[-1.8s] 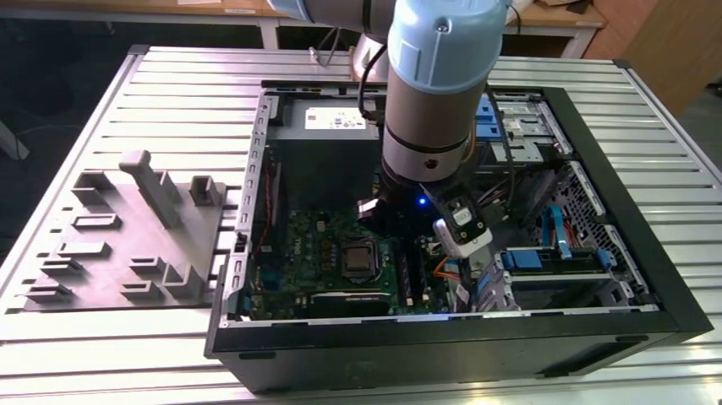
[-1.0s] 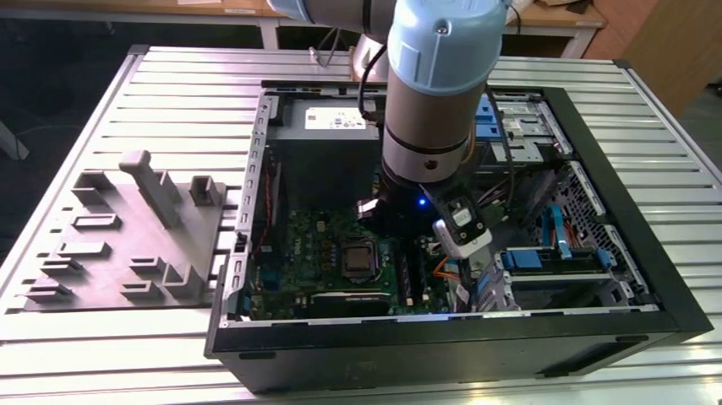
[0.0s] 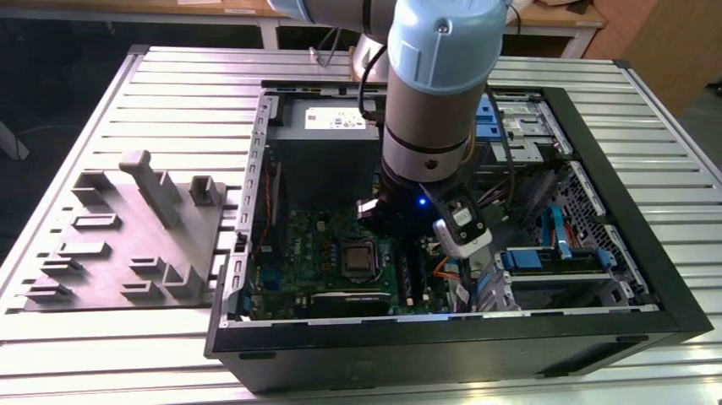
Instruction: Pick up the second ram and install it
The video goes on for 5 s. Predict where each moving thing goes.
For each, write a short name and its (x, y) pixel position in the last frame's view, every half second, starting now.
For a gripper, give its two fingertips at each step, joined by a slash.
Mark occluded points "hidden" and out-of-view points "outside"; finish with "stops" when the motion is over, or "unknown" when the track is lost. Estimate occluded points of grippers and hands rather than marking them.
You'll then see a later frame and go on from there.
gripper: (406, 245)/(400, 245) (408, 241)/(401, 241) (410, 235)/(403, 235) (410, 233)/(404, 233) (410, 233)/(405, 233) (407, 233)/(407, 233) (408, 232)/(408, 232) (408, 232)/(408, 232) (408, 230)/(407, 230) (406, 223)/(406, 223) (405, 216)/(405, 216)

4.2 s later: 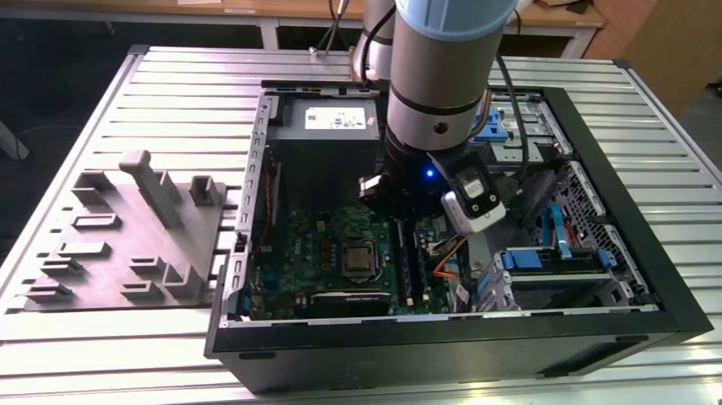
gripper: (407, 227)/(407, 227) (406, 220)/(406, 220) (405, 215)/(405, 215) (405, 212)/(405, 212) (404, 211)/(404, 211) stops

